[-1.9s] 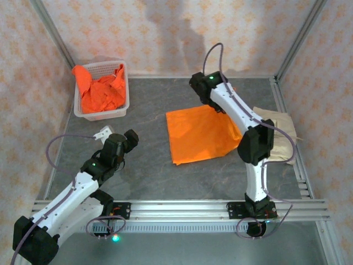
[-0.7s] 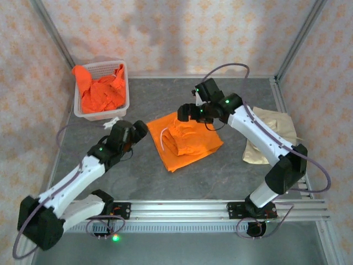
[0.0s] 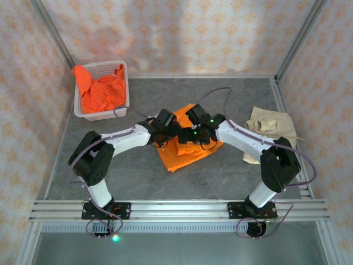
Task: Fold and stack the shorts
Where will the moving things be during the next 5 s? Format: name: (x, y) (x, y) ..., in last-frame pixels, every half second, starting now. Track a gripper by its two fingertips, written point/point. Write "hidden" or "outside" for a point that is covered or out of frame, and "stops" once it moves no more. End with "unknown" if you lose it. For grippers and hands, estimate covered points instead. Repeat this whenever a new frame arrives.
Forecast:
light orange shorts: (184, 138) (184, 136) (184, 134) (171, 140) (163, 143) (163, 142) (164, 142) stops
robot's left gripper: (166, 139)/(178, 130) (173, 133)/(176, 131) (181, 118)/(181, 118) (168, 121)/(169, 121) (145, 144)/(148, 142) (138, 127)/(153, 116) (146, 140)/(159, 129) (144, 138)/(158, 127) (142, 137)/(158, 128) (146, 152)/(162, 143) (147, 150)/(162, 141)
robot's right gripper: (182, 140)/(197, 140) (192, 140)/(208, 141) (205, 132)/(224, 134) (212, 130)/(231, 131) (207, 137)/(227, 138) (182, 132)/(199, 136) (175, 136)/(190, 144) (177, 146)/(192, 154) (185, 131)/(203, 134) (185, 134)/(203, 136) (180, 138)/(196, 138)

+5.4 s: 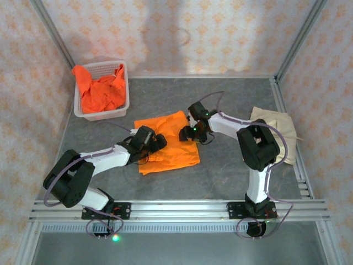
light orange shorts: (167, 143) (168, 143) (175, 139) (192, 136) (206, 134) (226, 133) (245, 132) (265, 131) stops
robot's left gripper: (147, 150)/(162, 141) (143, 148)/(159, 139) (139, 146)/(155, 138) (138, 146)/(154, 138) (138, 146)/(154, 138) (138, 146)/(154, 138) (138, 147)/(154, 138) (129, 139)/(146, 130) (100, 117)/(117, 103) (92, 102)/(106, 87) (93, 99)/(106, 86)
robot's right gripper: (182, 140)/(193, 141) (188, 141)/(190, 142) (197, 138)/(197, 138) (213, 133)/(213, 133) (225, 128)/(225, 128) (244, 119)/(244, 119) (272, 109)/(273, 109) (288, 117)/(303, 115) (264, 101)/(285, 109) (236, 109)/(256, 116) (223, 119)/(243, 122)

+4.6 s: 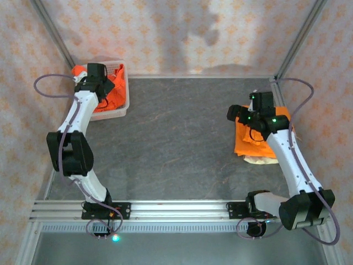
red-orange shorts: (100, 91) (100, 91) (100, 91) (101, 89) (101, 85) (125, 84) (150, 83) (172, 123) (171, 128) (168, 126) (177, 124)
robot's left gripper: (91, 101)/(104, 86) (96, 102)/(108, 90) (99, 108)/(112, 97) (105, 105)/(113, 99) (109, 92)/(109, 92) (111, 52)/(111, 52) (149, 81)/(150, 81) (150, 104)/(172, 104) (134, 127)/(154, 122) (122, 133)/(141, 125) (112, 128)/(130, 117)
robot's right gripper: (233, 113)/(253, 118) (222, 119)/(242, 122) (222, 120)/(242, 123) (222, 120)/(243, 123) (223, 120)/(243, 124) (224, 119)/(244, 122) (224, 120)/(245, 123) (214, 127)/(234, 128) (182, 150)/(201, 146) (176, 146)/(179, 146) (172, 116)/(172, 116)

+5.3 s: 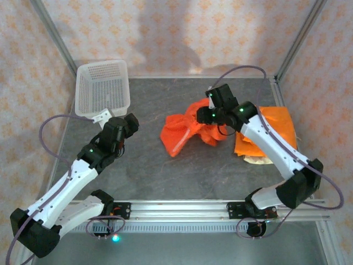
red-orange shorts: (194, 126) (202, 126) (202, 126) (203, 126) (199, 123) (181, 110) (182, 117) (183, 125) (184, 127) stops
robot's left gripper: (112, 128)/(130, 117) (121, 135)/(138, 125) (166, 141)/(181, 137) (172, 144)/(181, 141) (173, 135)/(173, 135) (140, 91)/(140, 91) (131, 116)/(142, 109) (133, 132)/(150, 125) (151, 146)/(164, 143) (155, 149)/(163, 148) (156, 139)/(156, 139)
robot's right gripper: (200, 116)/(208, 116) (201, 128)/(220, 126) (207, 140)/(225, 138) (195, 135)/(210, 133) (203, 127)/(204, 127) (207, 104)/(208, 104) (209, 128)/(222, 127) (207, 125)/(226, 123) (199, 133)/(216, 129) (192, 122)/(208, 119) (201, 123)/(206, 122)

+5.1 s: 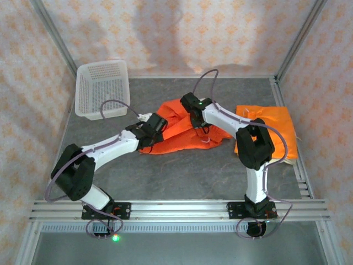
red-orange shorts: (184, 128) (179, 129) (172, 120) (177, 127) (180, 127) stops
robot's left gripper: (153, 135)/(153, 135) (139, 125)/(139, 125) (127, 93)/(127, 93) (117, 115)/(137, 107) (110, 142)/(125, 131) (114, 139)/(128, 128) (116, 139)/(129, 129) (117, 141)/(129, 131) (118, 142)/(130, 132) (121, 140)/(130, 132) (126, 134)/(129, 132)
robot's right gripper: (204, 123)/(206, 122) (210, 115)/(210, 115) (226, 123)/(226, 123) (219, 132)/(235, 132) (202, 145)/(218, 140) (202, 140)/(219, 134) (203, 133)/(224, 126) (205, 138)/(223, 128) (210, 142)/(221, 130) (211, 145)/(217, 132) (212, 146)/(216, 134)

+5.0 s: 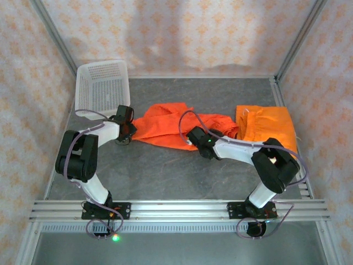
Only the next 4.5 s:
red-orange shorts: (183, 126) (180, 124) (171, 121) (164, 117) (166, 110) (181, 115) stops
robot's left gripper: (126, 135)/(129, 132) (123, 119)/(123, 119) (108, 100)/(108, 100) (94, 85)/(94, 85) (87, 64)/(87, 64) (139, 62)/(139, 62) (144, 54)/(157, 47) (119, 96)/(138, 86) (122, 139)/(139, 129) (139, 129)/(142, 128)
robot's right gripper: (212, 146)/(216, 134) (212, 134)/(212, 133) (215, 116)/(215, 115) (216, 109)/(217, 109) (226, 94)/(227, 93) (230, 97)/(230, 97) (225, 85)/(239, 93) (200, 107)/(219, 110) (205, 123)/(224, 124) (208, 123)/(226, 124)

